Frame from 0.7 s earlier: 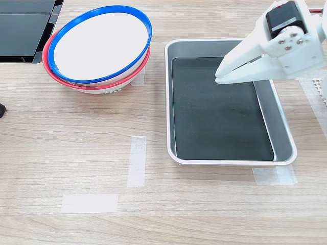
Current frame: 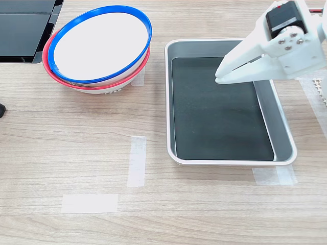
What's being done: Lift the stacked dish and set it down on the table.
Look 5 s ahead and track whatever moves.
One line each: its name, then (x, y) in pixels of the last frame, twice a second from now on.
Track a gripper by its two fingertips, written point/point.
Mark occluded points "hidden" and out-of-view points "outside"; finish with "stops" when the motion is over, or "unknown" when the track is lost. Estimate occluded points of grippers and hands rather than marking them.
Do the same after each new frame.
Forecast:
white bowl with blue rim: (100, 46) (100, 46) (100, 46) (100, 46) (100, 46) (99, 46) (94, 42) (81, 62) (63, 110) (72, 132) (80, 154)
white robot gripper: (216, 76)/(216, 81) (215, 76)/(215, 81) (214, 76)/(214, 81) (202, 63)/(206, 70) (154, 15)/(175, 31) (136, 24)/(158, 37) (138, 27)/(150, 38) (136, 46)/(142, 55) (130, 82)/(138, 89) (135, 103)/(143, 107) (140, 124)/(148, 126)

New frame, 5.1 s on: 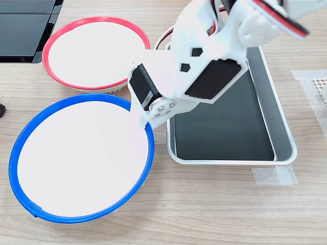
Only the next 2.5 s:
white robot gripper: (141, 129)/(149, 129) (156, 95)/(161, 98) (171, 62)/(172, 67) (192, 52)/(191, 58) (215, 72)/(215, 78) (216, 72)/(216, 78)

